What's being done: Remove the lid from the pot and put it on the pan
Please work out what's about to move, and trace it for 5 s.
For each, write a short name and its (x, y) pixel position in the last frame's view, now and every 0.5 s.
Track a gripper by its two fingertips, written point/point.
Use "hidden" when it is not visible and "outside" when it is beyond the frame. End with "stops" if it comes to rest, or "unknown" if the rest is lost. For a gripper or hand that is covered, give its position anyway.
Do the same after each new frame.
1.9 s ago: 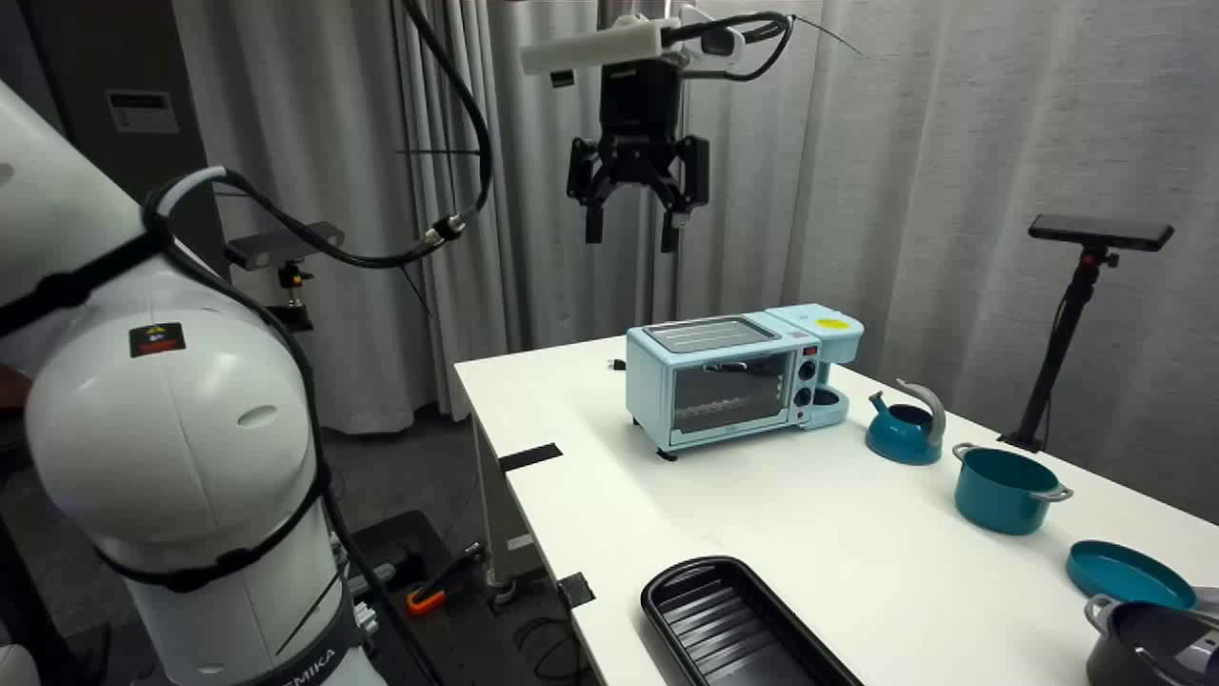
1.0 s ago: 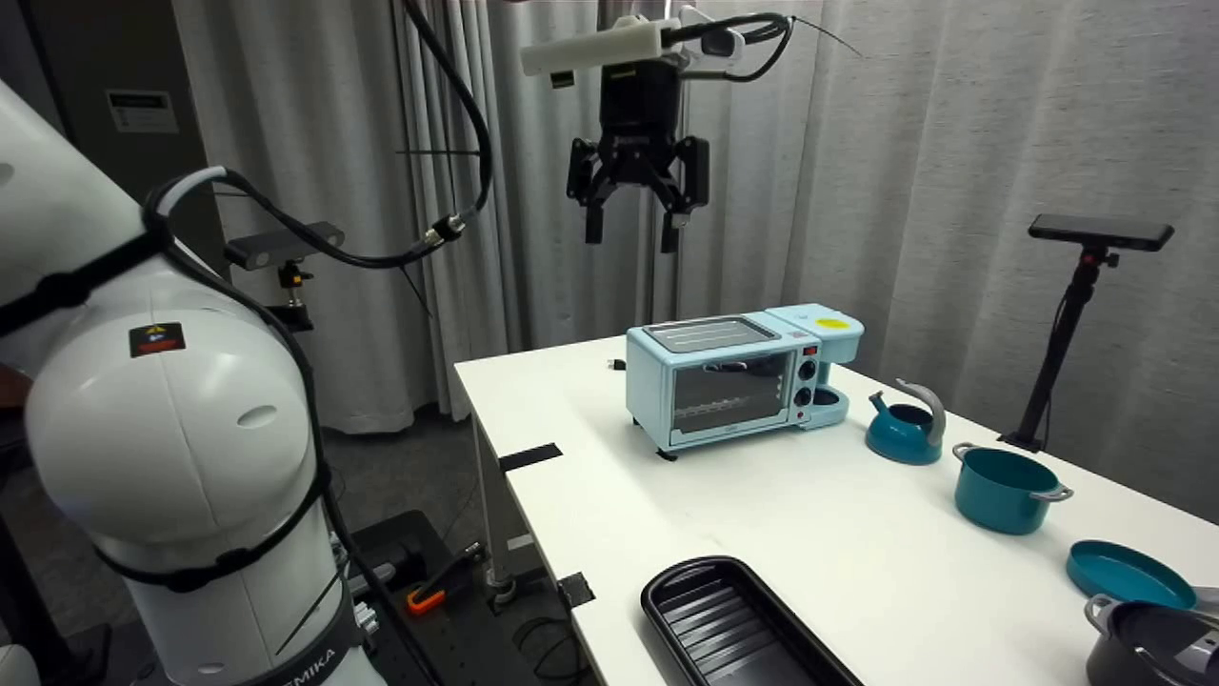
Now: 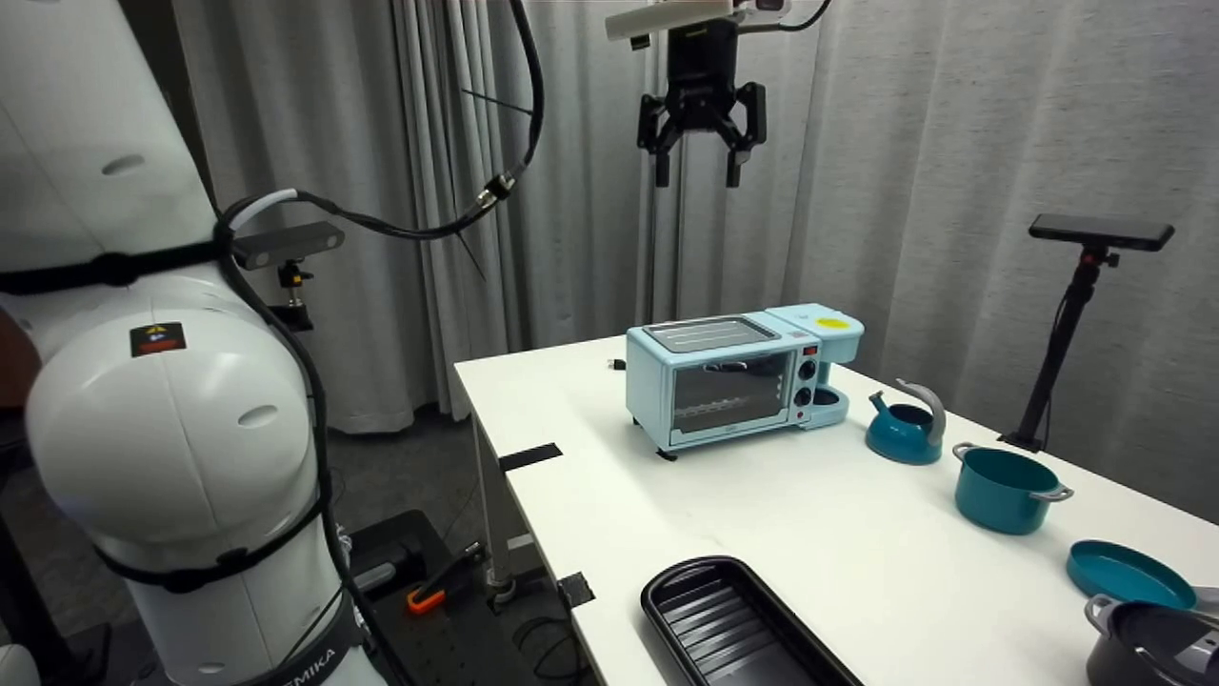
gripper: (734, 186)/(669, 187) (762, 196)/(694, 201) (863, 273)/(783, 272) (1002, 365)/(900, 349) (1108, 399)/(990, 378) (1141, 398)/(1020, 378) (1129, 416)/(1011, 394) (1144, 491)/(1024, 456) outside/(1086, 528) outside/(1120, 567) outside/(1135, 588)

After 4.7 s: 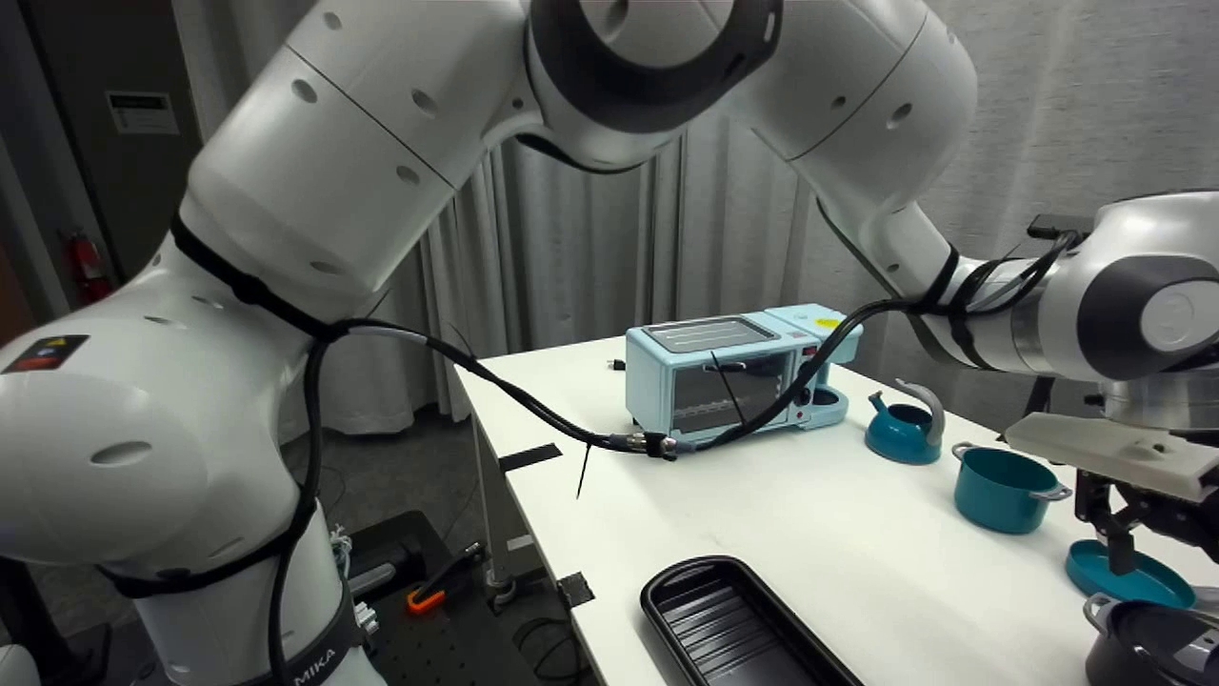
glass pot lid: (1185, 646) (1185, 646) (1185, 646) (1202, 650) (1214, 624) (1204, 578) (1173, 566) (1144, 562) (1148, 556) (1174, 554) (1168, 570)
gripper: outside/(1130, 575) outside/(1139, 601) outside/(1162, 627) outside outside outside (1192, 568)/(1180, 561) (1146, 554)/(1136, 547) (1147, 552)/(1138, 545) (1180, 549)/(1171, 541) (1187, 559)/(1162, 537)

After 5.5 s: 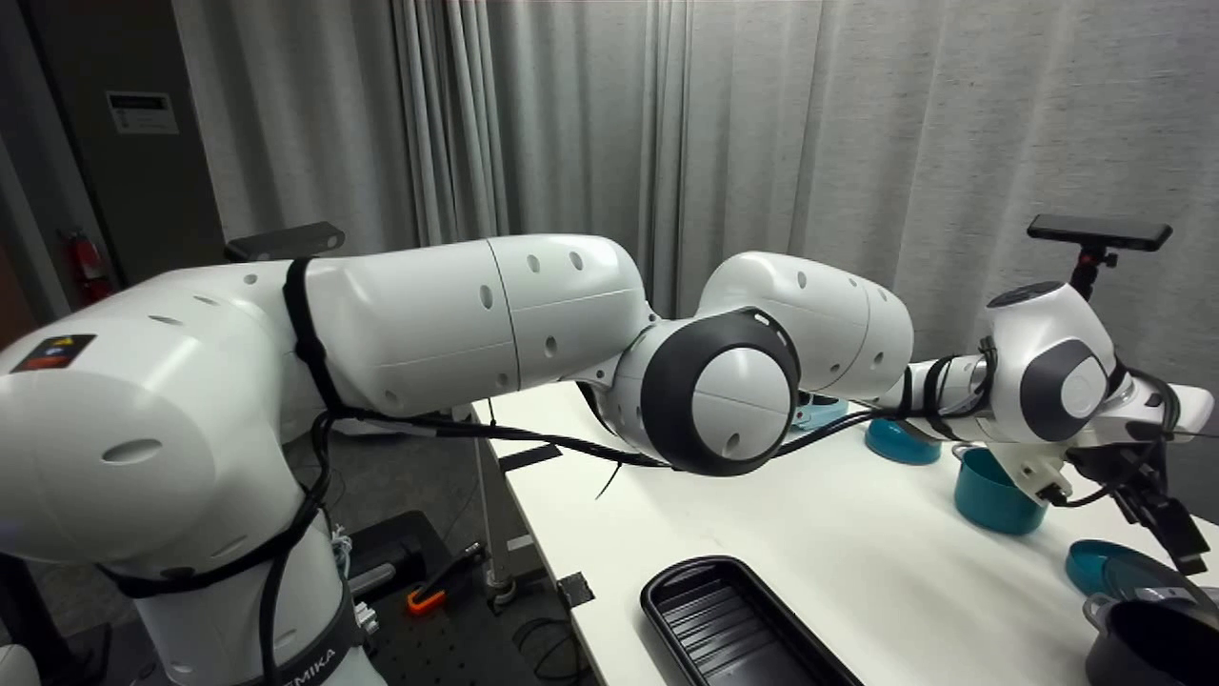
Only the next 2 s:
gripper: (1192, 568)/(1142, 522) (1199, 570)/(1138, 526) outside/(1149, 489) outside/(1159, 442) outside/(1199, 411)

